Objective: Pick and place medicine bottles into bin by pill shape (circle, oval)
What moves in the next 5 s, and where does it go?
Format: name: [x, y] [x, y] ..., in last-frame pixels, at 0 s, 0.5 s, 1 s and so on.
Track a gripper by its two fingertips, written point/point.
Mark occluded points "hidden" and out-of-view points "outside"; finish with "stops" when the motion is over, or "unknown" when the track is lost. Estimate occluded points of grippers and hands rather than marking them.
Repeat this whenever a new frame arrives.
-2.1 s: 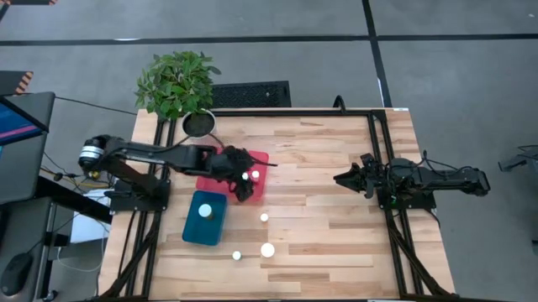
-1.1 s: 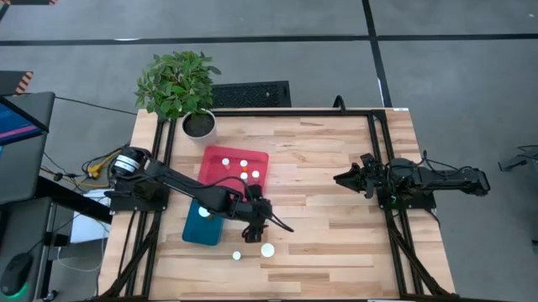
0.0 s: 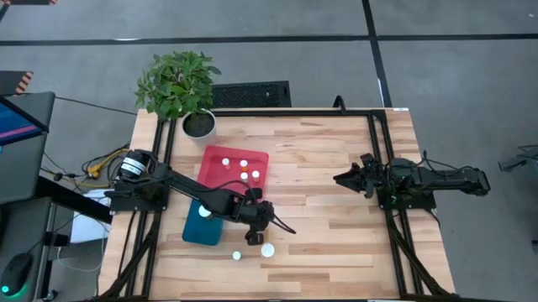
robot's left gripper: [268, 217]/[268, 223] [236, 203]/[238, 209] [198, 225]/[202, 231] [197, 225]/[201, 230] [197, 224]/[201, 229] [193, 224]/[200, 233] [198, 224]/[207, 236] [242, 230]/[247, 246] [242, 248]/[245, 264] [237, 250]/[239, 262] [237, 248]/[239, 262]

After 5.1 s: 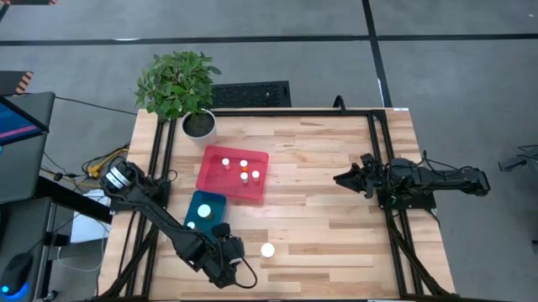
robot's left gripper: [237, 249]/[239, 262] [239, 254]/[240, 262] [238, 235]/[241, 242] [209, 190]/[213, 195] [212, 199]/[216, 204] [216, 199]/[220, 204] [217, 199]/[220, 204] [215, 199]/[220, 207] [214, 197]/[221, 208] [229, 199]/[236, 211] [274, 228]/[274, 244]

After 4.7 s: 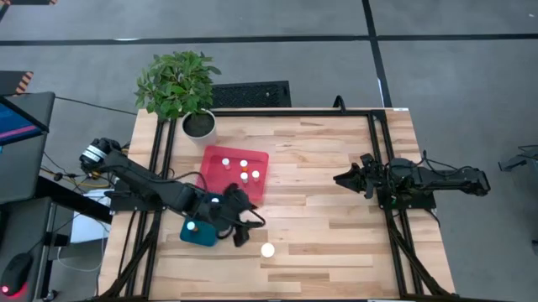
large white-capped medicine bottle: [267, 250] hidden hidden hidden hidden hidden [234, 234] [201, 231] [206, 231] stops
robot's left gripper: [256, 207]/[260, 221] [280, 240]/[278, 257] [272, 240]/[269, 259] [271, 239]/[268, 257] [270, 242]/[267, 259] [270, 243]/[269, 254] [232, 227]/[234, 240] [196, 224]/[202, 236] [203, 224]/[210, 236] stops

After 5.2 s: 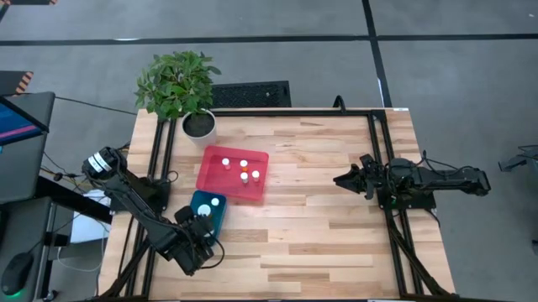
robot's left gripper: [205, 225]/[211, 238] [203, 225]/[211, 239] [205, 221]/[211, 233] [204, 185]/[204, 203] [194, 205]/[180, 220] [191, 206]/[177, 219] [198, 207]/[187, 221] [200, 211]/[190, 225] stops
robot's right gripper: [338, 184]/[335, 180] [338, 184]/[335, 180] [349, 171]/[345, 167] [365, 172]/[359, 164] [372, 180]/[365, 171] [358, 183]/[352, 173] [347, 173]/[343, 162] stops

